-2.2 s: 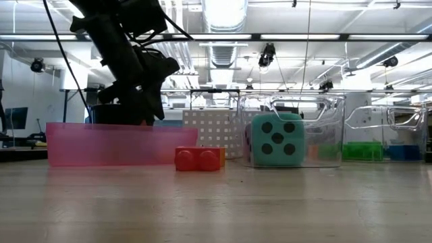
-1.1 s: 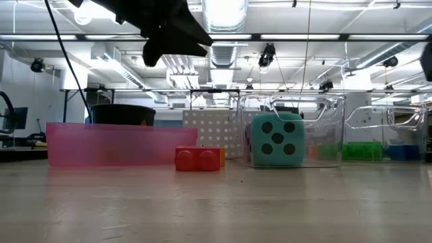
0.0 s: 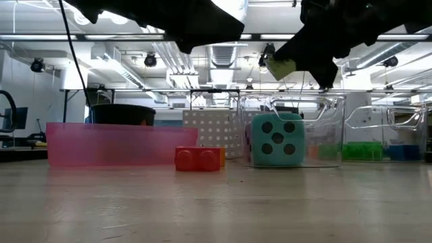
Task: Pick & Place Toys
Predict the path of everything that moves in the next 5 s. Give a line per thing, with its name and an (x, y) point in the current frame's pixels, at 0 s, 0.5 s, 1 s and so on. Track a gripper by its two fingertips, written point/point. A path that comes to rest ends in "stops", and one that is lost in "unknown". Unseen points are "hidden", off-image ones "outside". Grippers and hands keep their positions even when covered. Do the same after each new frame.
yellow-green toy piece: (280, 67) (274, 56) (269, 46) (265, 38) (265, 34) (263, 33) (255, 41) (247, 49) (240, 55) hidden hidden
robot's left gripper: (240, 37)/(242, 30) (244, 29)/(249, 23) (254, 33)/(266, 39) (259, 25)/(270, 31) (261, 28)/(269, 33) (262, 28)/(269, 32) (262, 29)/(268, 32) (260, 34)/(266, 38) (231, 63)/(237, 68) (169, 114)/(176, 117) (156, 135)/(163, 137)
robot's right gripper: (275, 61)/(275, 68) (263, 52)/(264, 59) (259, 35)/(259, 44) (257, 28)/(257, 37) (256, 21)/(256, 31) (256, 22)/(256, 31) (256, 22)/(256, 32) (256, 16)/(255, 39) (276, 45)/(277, 67) (283, 69)/(282, 85) (283, 69)/(282, 86)

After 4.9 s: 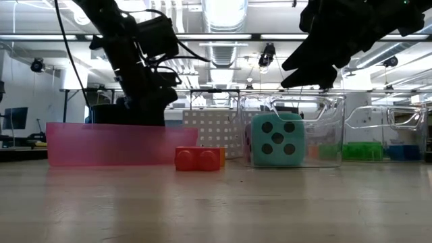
red toy brick: (198, 159) (198, 159) (198, 159) (198, 159) (195, 158) (181, 155) (168, 152) (161, 152) (166, 156) stops
robot's left gripper: (156, 135)/(163, 137) (156, 135)/(165, 137) (171, 105)/(179, 103) (202, 110)/(203, 109) (195, 148)/(195, 153) (186, 157)/(182, 162) (188, 156)/(186, 159) (195, 149)/(196, 150) (183, 128)/(190, 123) (156, 145)/(168, 145) (152, 147)/(170, 146)
robot's right gripper: (283, 69)/(282, 86) (283, 70)/(282, 85) (279, 65)/(275, 76) (272, 55)/(268, 63) stops

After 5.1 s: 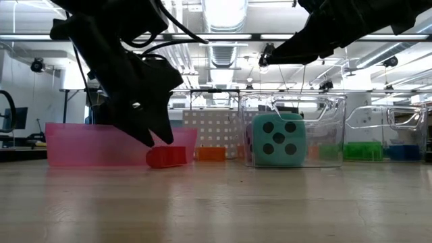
red toy brick: (167, 157) (166, 157) (165, 157) (165, 157) (166, 157) (168, 157) (169, 157) (169, 157) (194, 126) (226, 88) (251, 57)
robot's left gripper: (152, 148)/(170, 145) (156, 138)/(167, 135) (151, 138)/(162, 133) (150, 145)/(165, 138) (144, 153)/(158, 151) (145, 161)/(158, 162) (147, 159)/(166, 161) (154, 161)/(169, 161) (160, 157)/(171, 158) (206, 101)/(211, 104) (237, 60)/(242, 64)

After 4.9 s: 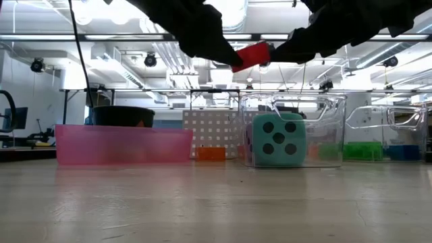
red toy brick: (250, 57) (251, 57) (245, 50) (245, 50) (246, 48) (246, 47) (246, 48) (247, 48) (247, 51) (251, 59) (282, 67)
robot's right gripper: (277, 52)/(266, 59) (256, 72)/(251, 72) (256, 58)/(249, 60) (253, 47)/(246, 51) (244, 43)/(239, 51) (239, 40)/(236, 47) (239, 43)/(237, 49) (239, 43)/(237, 49) (240, 47)/(238, 52) (240, 53)/(238, 57) (267, 63)/(267, 63)

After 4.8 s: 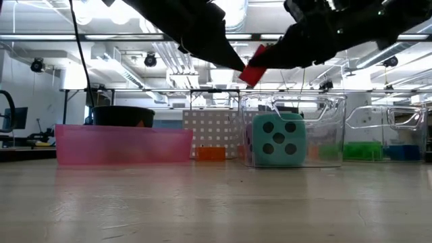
red toy brick: (257, 65) (316, 74) (351, 94) (358, 110) (374, 130) (389, 151) stops
robot's left gripper: (232, 65)/(243, 68) (231, 67)/(242, 70) (231, 67)/(243, 69) (231, 67)/(244, 68) (232, 67)/(244, 68) (235, 66)/(237, 61) (165, 88)/(144, 65) outside outside outside outside
robot's right gripper: (248, 64)/(247, 65) (312, 73)/(315, 71) (343, 93)/(349, 91) (345, 108)/(354, 105) (332, 104)/(345, 102) (301, 75)/(299, 87) (282, 81)/(277, 93) (275, 57)/(268, 72) (278, 52)/(268, 68) stops

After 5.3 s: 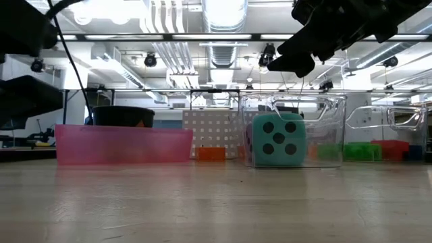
red toy brick: hidden (48, 157) (163, 107) (234, 64) (244, 52) (251, 46) (252, 48) (252, 48) (252, 48) (254, 50) (259, 83)
robot's left gripper: outside outside (171, 114)/(168, 117) (219, 81)/(226, 82) (236, 60)/(244, 59) (240, 58)/(248, 56) (240, 59)/(248, 57) (243, 53)/(252, 50) (241, 57)/(249, 55) stops
robot's right gripper: (278, 52)/(268, 68) (278, 52)/(268, 68) (276, 53)/(265, 66) (264, 65)/(257, 73) (262, 62)/(255, 71) (255, 45)/(250, 57) (252, 33)/(247, 46) (249, 35)/(245, 49) (241, 40)/(239, 52) (246, 41)/(242, 53) (245, 42)/(242, 54)

